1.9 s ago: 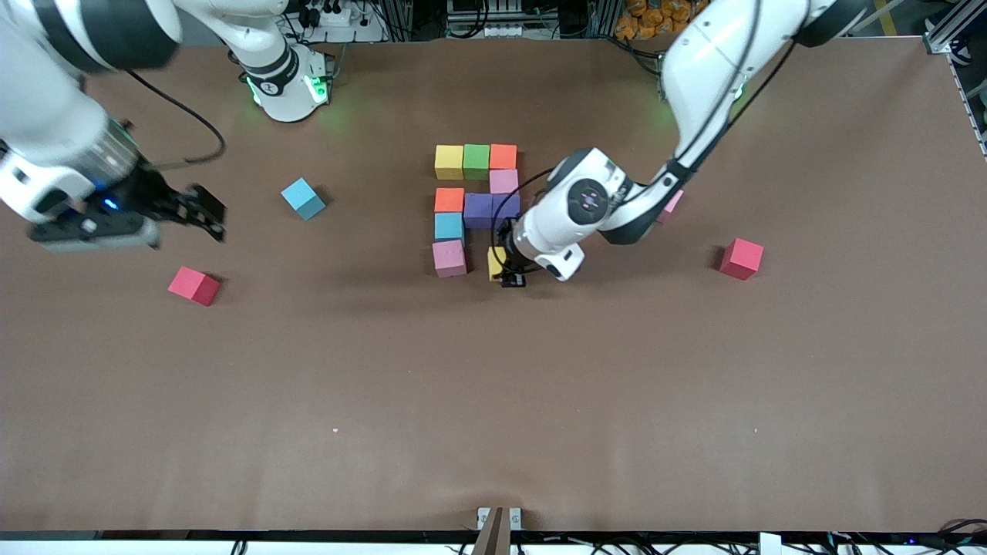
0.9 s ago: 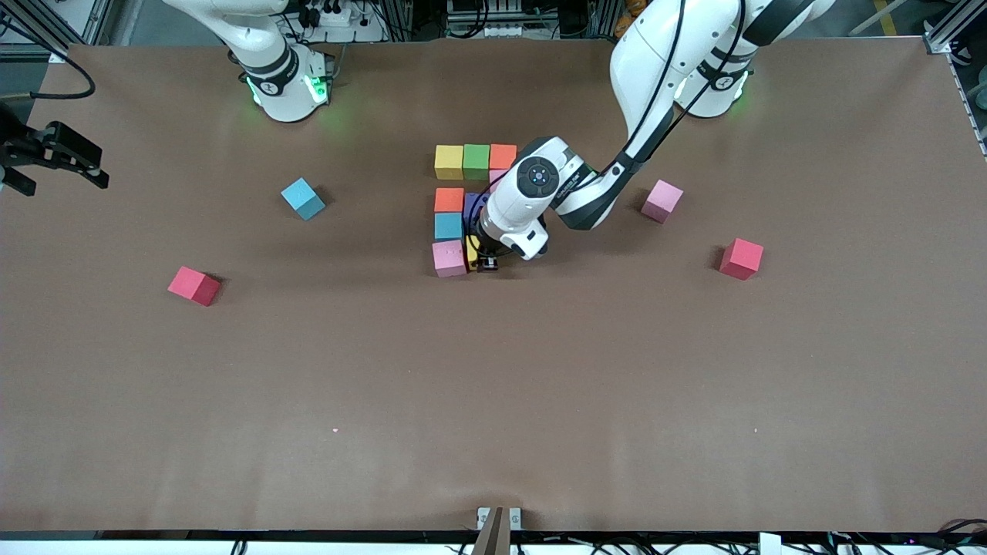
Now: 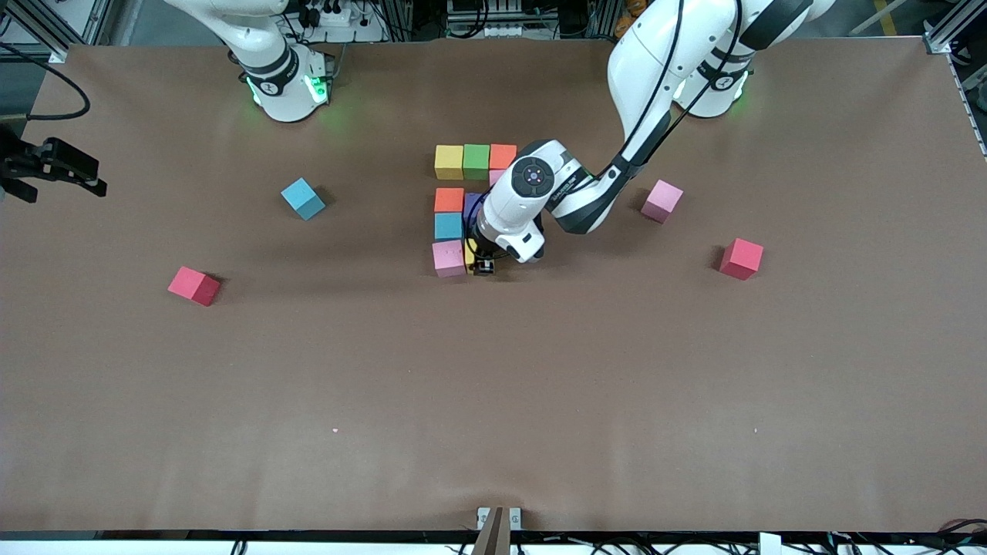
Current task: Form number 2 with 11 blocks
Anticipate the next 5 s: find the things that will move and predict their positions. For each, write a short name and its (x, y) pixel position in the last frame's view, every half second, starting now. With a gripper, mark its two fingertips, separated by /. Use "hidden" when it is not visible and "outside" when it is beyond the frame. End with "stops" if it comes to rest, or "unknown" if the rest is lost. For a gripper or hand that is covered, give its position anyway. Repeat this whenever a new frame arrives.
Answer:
robot's left gripper: (473, 269)/(472, 247) (472, 269)/(471, 248) (475, 276)/(473, 241) (476, 275)/(474, 238) (481, 270)/(480, 232) (529, 287)/(528, 247) (610, 289)/(613, 250) (697, 288)/(700, 248) (743, 273)/(752, 235) stops
robot's right gripper: (39, 196)/(103, 191) (7, 201)/(78, 195) (3, 203)/(74, 197) (14, 206)/(85, 198) (8, 205)/(79, 199) (6, 206)/(77, 199) (4, 206)/(75, 200) (1, 206)/(72, 200) outside/(68, 200) outside/(55, 202) outside/(49, 202)

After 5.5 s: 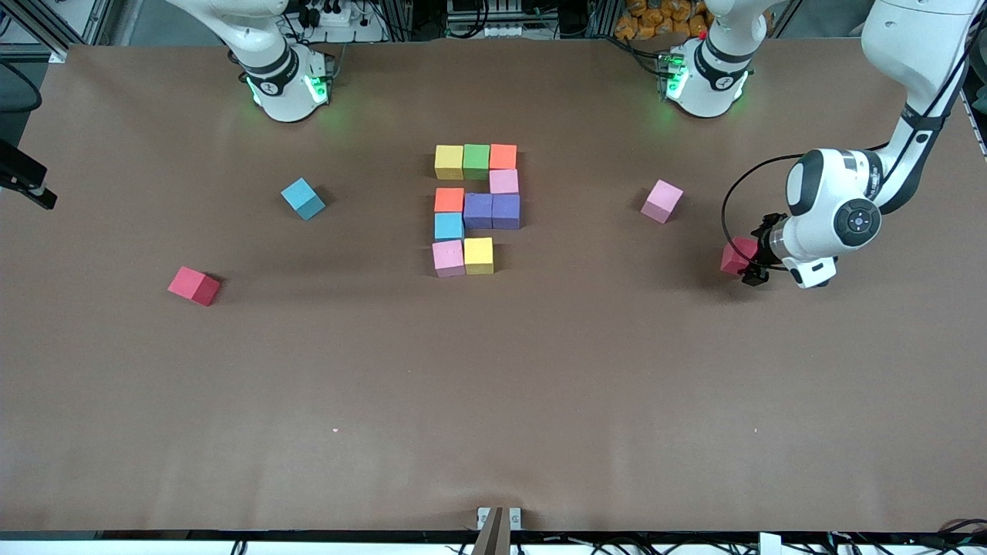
red block: (740, 257) (741, 255) (741, 255) (726, 264) (683, 277) (603, 284) (534, 277) (512, 269) (512, 264) (510, 258) (506, 256)
robot's left gripper: (743, 273)/(755, 237) (743, 271)/(753, 241) (744, 269)/(751, 246) (730, 279)/(736, 255) (687, 292)/(690, 267) (606, 301)/(608, 275) (533, 291)/(534, 266) (513, 282)/(513, 258) (519, 278)/(518, 254) (514, 272)/(515, 248) (510, 271)/(511, 245)
robot's right gripper: outside/(52, 204) outside/(50, 205) outside/(56, 207) outside/(60, 209) outside/(59, 215) outside/(64, 221) outside/(65, 219) outside/(64, 219) outside/(64, 219) outside/(65, 224) (0, 236)/(70, 225)

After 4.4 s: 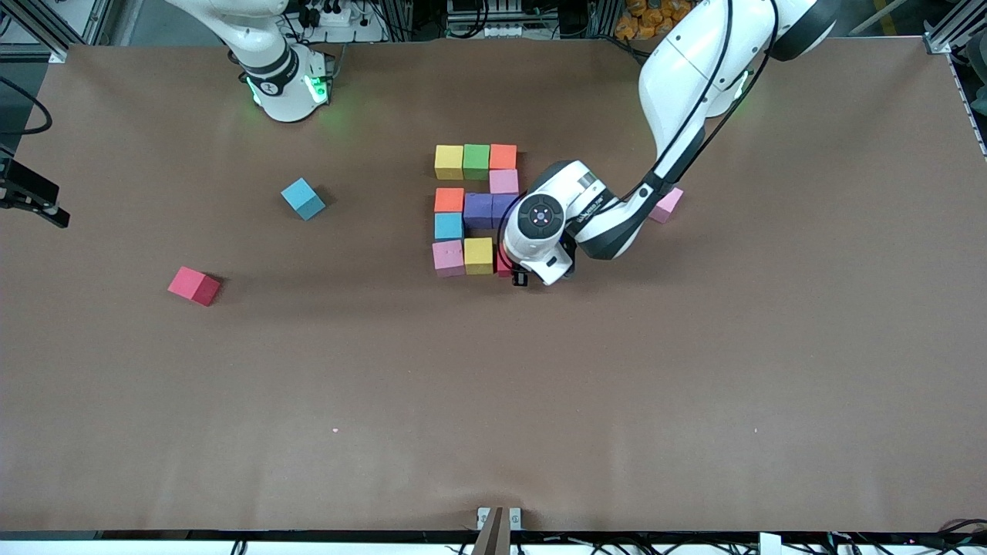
robot's left gripper: (516, 273)/(516, 249) (510, 270)/(511, 246) (511, 275)/(512, 237) (521, 273)/(524, 233) (566, 299)/(571, 256) (622, 320)/(630, 275) (669, 298)/(691, 254) (710, 267)/(750, 233) (777, 244)/(832, 225) (814, 202)/(878, 196) (835, 166)/(904, 164)
robot's right gripper: outside/(65, 222) (1, 236)/(71, 225) outside/(63, 218) outside/(62, 218) outside/(60, 218) outside/(59, 218) outside/(51, 218) outside/(40, 219) outside/(40, 219) stops

